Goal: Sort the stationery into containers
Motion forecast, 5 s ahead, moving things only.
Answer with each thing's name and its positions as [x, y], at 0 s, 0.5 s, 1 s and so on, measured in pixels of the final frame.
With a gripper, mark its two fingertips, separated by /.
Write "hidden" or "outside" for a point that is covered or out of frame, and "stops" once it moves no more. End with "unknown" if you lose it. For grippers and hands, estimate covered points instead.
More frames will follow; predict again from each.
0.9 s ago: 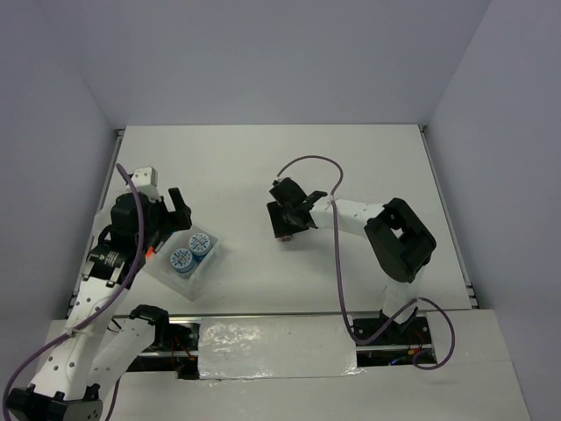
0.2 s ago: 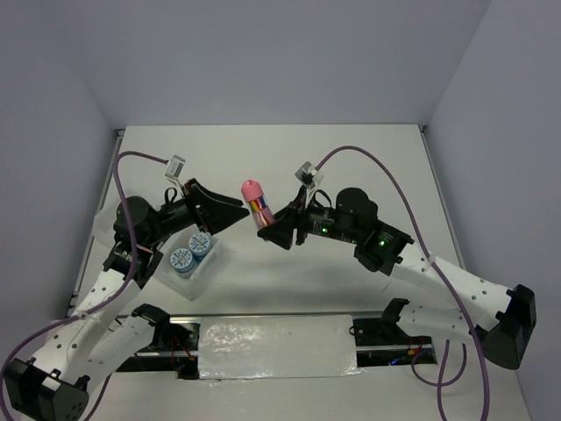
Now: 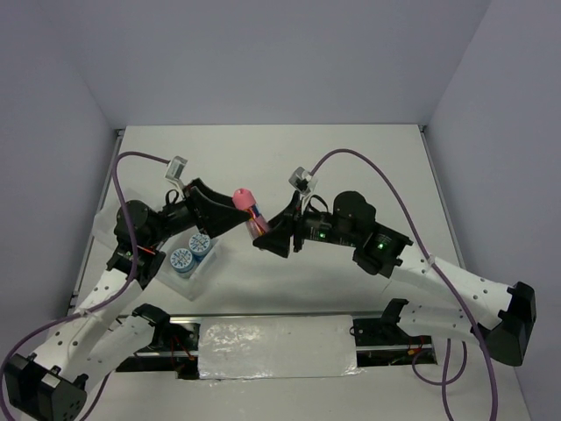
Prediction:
pink-capped tube of pens: [252, 215] [216, 198] [165, 192] [115, 204] [116, 210] stops
robot's left gripper: [247, 203]/[249, 213] [250, 203]/[254, 208] [153, 181]/[172, 184] [108, 184]/[126, 187] [114, 194]/[131, 198] [100, 197]/[128, 201] [90, 183]/[123, 182] [69, 169]/[108, 154] [94, 225]/[133, 212] [96, 254]/[133, 242] [94, 259]/[130, 245]
robot's right gripper: [253, 240]/[260, 227] [245, 247]/[255, 225] [293, 228]/[314, 211] [299, 239]/[320, 222] [301, 241]/[321, 223] [300, 242]/[320, 224] [299, 243]/[319, 225] [304, 234]/[328, 220] [391, 189]/[426, 186] [455, 241]/[488, 233] [461, 252]/[492, 243]

